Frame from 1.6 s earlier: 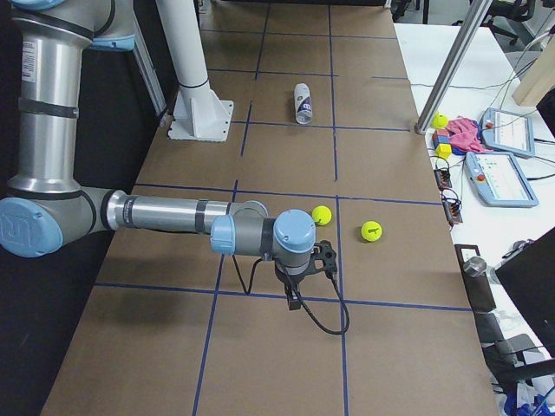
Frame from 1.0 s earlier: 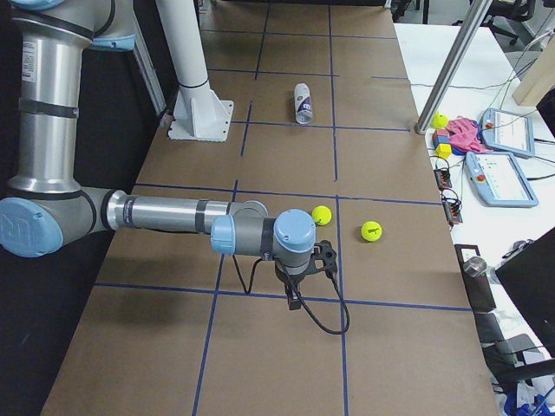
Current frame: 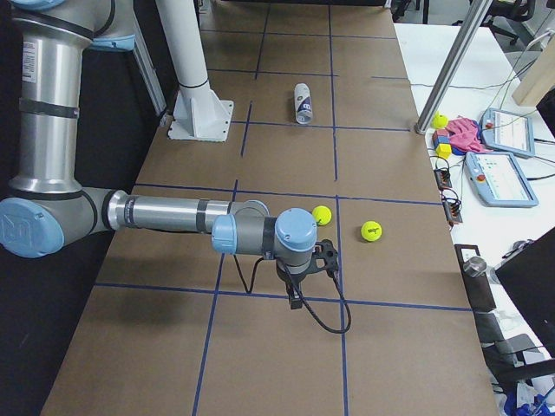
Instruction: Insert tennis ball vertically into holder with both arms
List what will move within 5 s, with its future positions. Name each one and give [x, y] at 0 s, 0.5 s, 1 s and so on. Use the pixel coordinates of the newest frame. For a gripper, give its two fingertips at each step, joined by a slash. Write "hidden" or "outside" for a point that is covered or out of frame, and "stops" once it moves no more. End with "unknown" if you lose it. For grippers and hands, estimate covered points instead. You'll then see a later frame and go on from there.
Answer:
robot's left gripper: outside [337, 8]/[326, 14] [335, 41]/[320, 46] [321, 74]/[303, 79] [320, 82]/[300, 88] [315, 89]/[296, 94] [312, 94]/[293, 98] [313, 99]/[295, 103] [314, 103]/[296, 107] [316, 109]/[298, 112] [315, 110]/[299, 113]

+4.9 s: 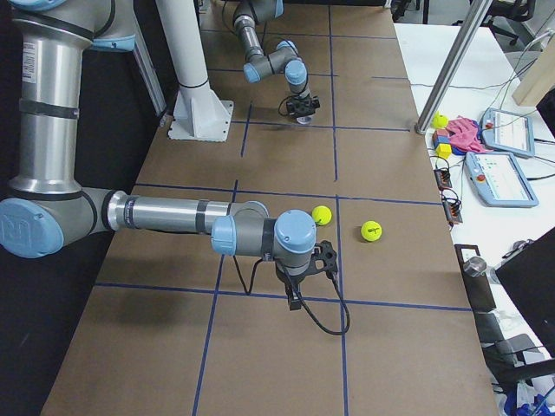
white tennis ball can: [303, 103] [305, 101] [308, 99] [308, 94] [307, 88] [308, 86] [311, 87] [313, 90] [314, 97] [312, 100] [311, 102]
robot's left gripper: [315, 110]/[298, 113] [313, 112]/[302, 114] [318, 109]/[306, 111] [322, 97]/[309, 101] [320, 87]/[307, 91] [316, 76]/[303, 80] [320, 70]/[306, 74] [325, 78]/[312, 83] [325, 86]/[312, 90] [320, 92]/[307, 96] [321, 92]/[308, 96]

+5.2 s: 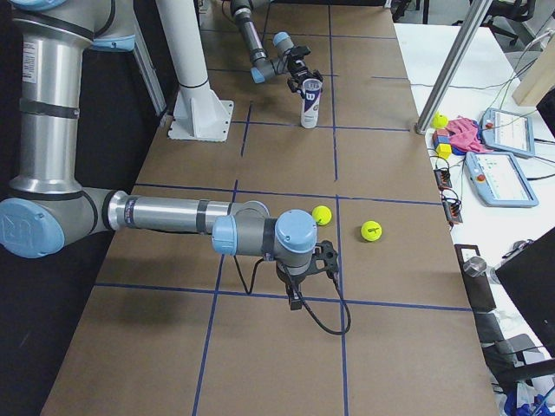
yellow tennis ball: [322, 215] [322, 215] [322, 215] [322, 215] [322, 215] [322, 215] [322, 215] [322, 214] [323, 181] [323, 148] [318, 114]
robot's right gripper: [287, 271]/[293, 302] [291, 263]/[298, 293] [303, 224]/[309, 251] [316, 191]/[323, 214] [320, 190]/[326, 210] [319, 196]/[326, 215] [318, 204]/[325, 223] [317, 207]/[324, 223] [320, 191]/[325, 204] [321, 143]/[324, 156] [313, 98]/[313, 110]

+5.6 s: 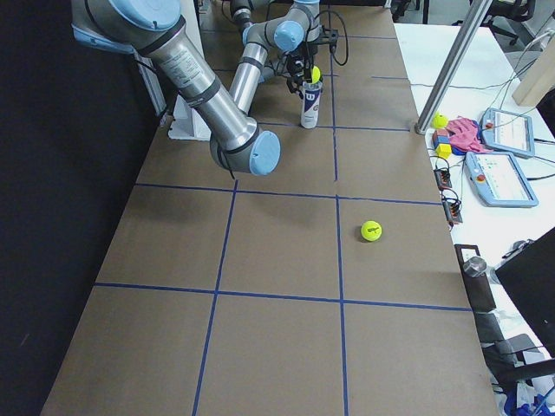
robot's right gripper: [311, 71]/[310, 82] [317, 65]/[315, 76] [315, 69]/[314, 79] [315, 71]/[313, 81] [315, 67]/[312, 82] [313, 74]/[312, 89] [320, 98]/[323, 113] [334, 131]/[344, 147] [346, 162]/[360, 178] [361, 193]/[377, 210] [363, 216]/[379, 233]

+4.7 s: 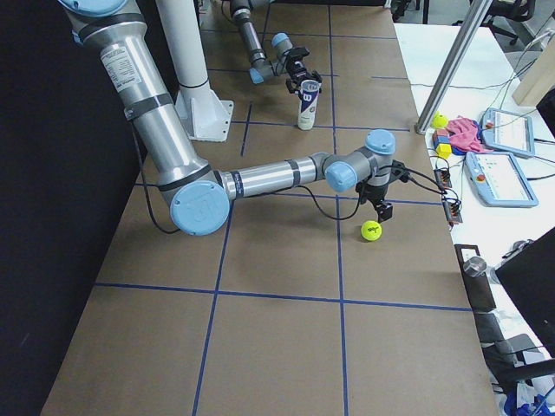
yellow tennis ball with logo: [371, 231] [371, 231] [371, 225] [372, 205] [372, 185] [359, 155] [333, 114] [316, 86] [315, 76] hidden hidden
robot's right gripper: [363, 205]/[380, 221] [361, 221]/[378, 237] [360, 225]/[376, 240] [364, 224]/[376, 235] [370, 196]/[379, 207] [351, 147]/[356, 159] [321, 102]/[323, 113] [308, 80]/[308, 90] [310, 70]/[309, 80] stops

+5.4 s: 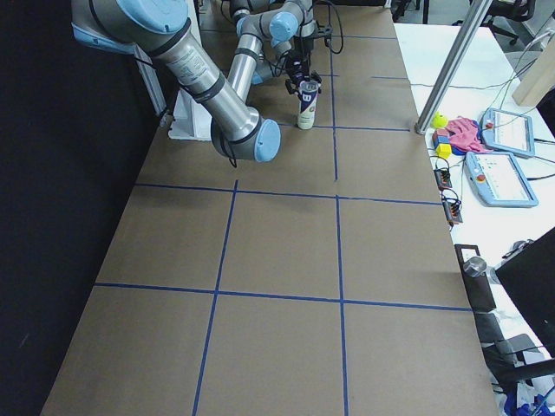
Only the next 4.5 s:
robot's left gripper: [322, 91]/[304, 97] [322, 90]/[305, 96] [323, 85]/[306, 92] [325, 75]/[306, 82] [336, 66]/[318, 75] [350, 60]/[335, 71] [358, 41]/[346, 52] [355, 15]/[347, 23] outside/[336, 6] outside
robot's right gripper: [308, 67]/[308, 81] [314, 77]/[315, 92] [324, 106]/[330, 121] [328, 136]/[337, 153] [329, 169]/[342, 188] [318, 210]/[334, 232] [295, 246]/[310, 273] [283, 257]/[295, 287] stops

